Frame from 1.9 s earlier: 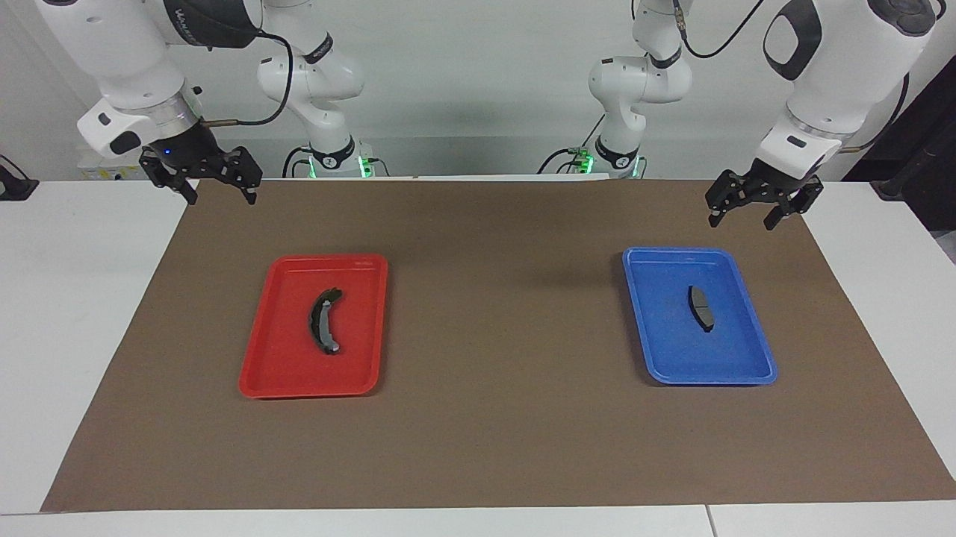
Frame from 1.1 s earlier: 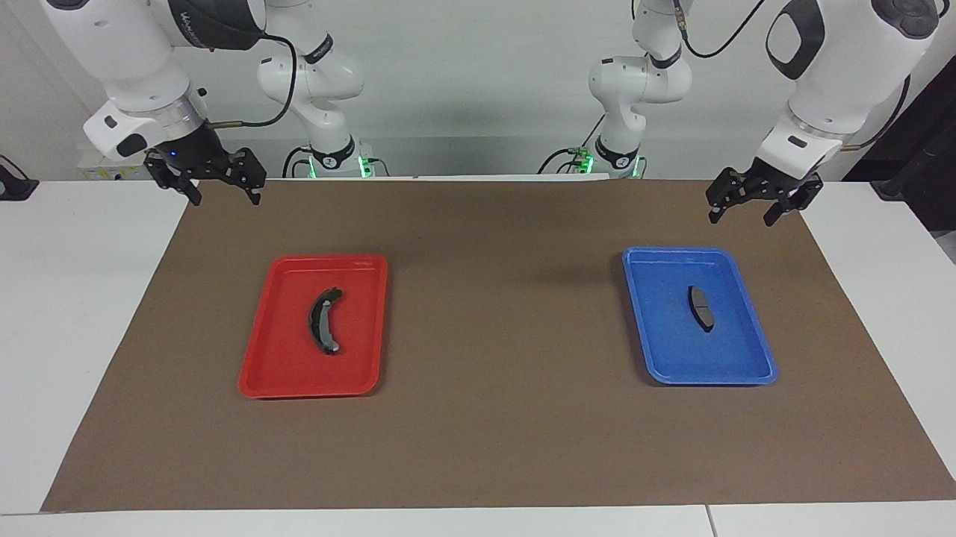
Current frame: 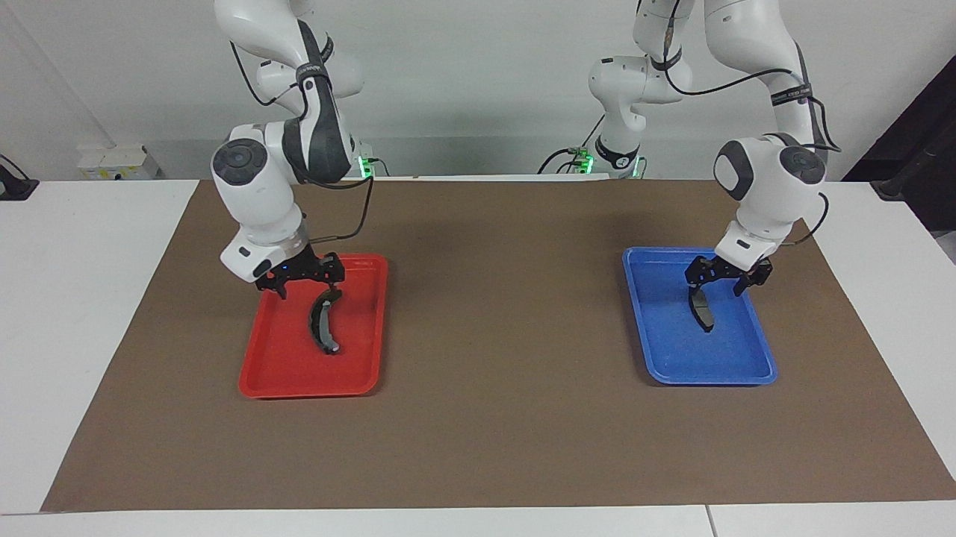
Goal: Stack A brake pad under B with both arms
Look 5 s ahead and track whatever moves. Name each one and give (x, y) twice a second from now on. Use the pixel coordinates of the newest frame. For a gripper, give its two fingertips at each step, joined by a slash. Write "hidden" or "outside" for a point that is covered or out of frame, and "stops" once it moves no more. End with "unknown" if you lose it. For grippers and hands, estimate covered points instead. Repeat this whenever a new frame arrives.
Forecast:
long curved brake pad: (324, 321) (324, 321) (324, 321) (324, 321) (324, 321) (322, 322) (316, 320) (305, 317) stops
small dark brake pad: (701, 309) (701, 309) (701, 309) (703, 310) (710, 310) (654, 307) (560, 298) (487, 302) (476, 310) stops
robot's left gripper: (696, 293)/(737, 293) (682, 302)/(719, 301) (684, 306)/(711, 305) (692, 306)/(708, 306) (705, 303)/(722, 302) (652, 305)/(669, 303) (548, 292)/(565, 289) (469, 298)/(486, 297) (465, 310)/(482, 310) (467, 312)/(483, 311) (461, 309)/(500, 307)
robot's right gripper: (285, 295)/(331, 291) (307, 313)/(346, 309) (300, 320)/(335, 316) (297, 321)/(331, 317) (301, 320)/(331, 317) (309, 320)/(327, 318) (303, 318)/(322, 316) (292, 312)/(311, 310) stops

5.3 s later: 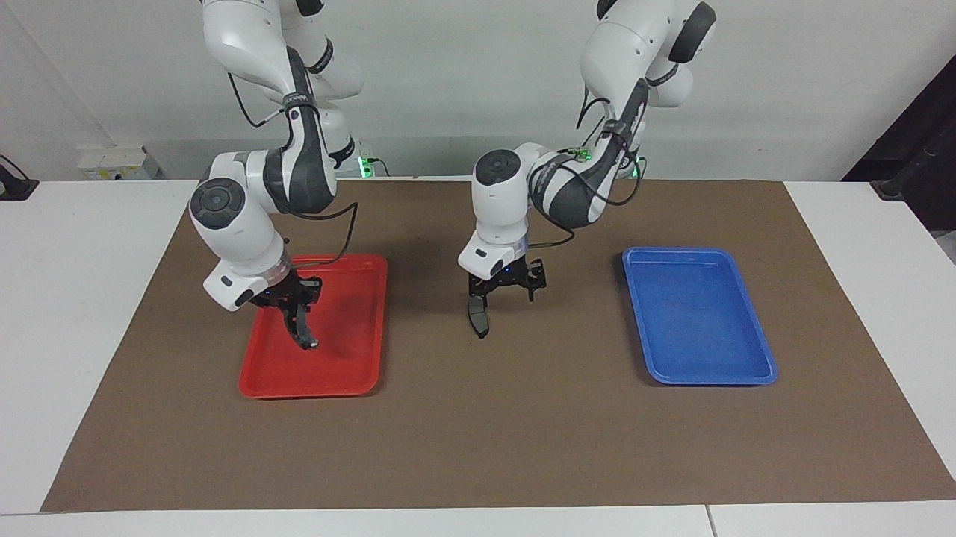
long curved brake pad: (302, 315) (367, 306) (445, 307) (472, 311) (479, 309) stops
robot's left gripper: (487, 306)/(529, 300) (566, 257)/(614, 249) (694, 221)/(747, 220) (689, 214)/(740, 216) stops
robot's right gripper: (287, 310)/(307, 309) (347, 301)/(367, 299) (438, 306)/(456, 304) (454, 312)/(471, 310) (459, 309)/(476, 307) (461, 309)/(478, 306) (463, 307)/(481, 305) (451, 305)/(492, 300) (355, 283)/(401, 286) (260, 228)/(310, 231) (216, 192)/(268, 195)

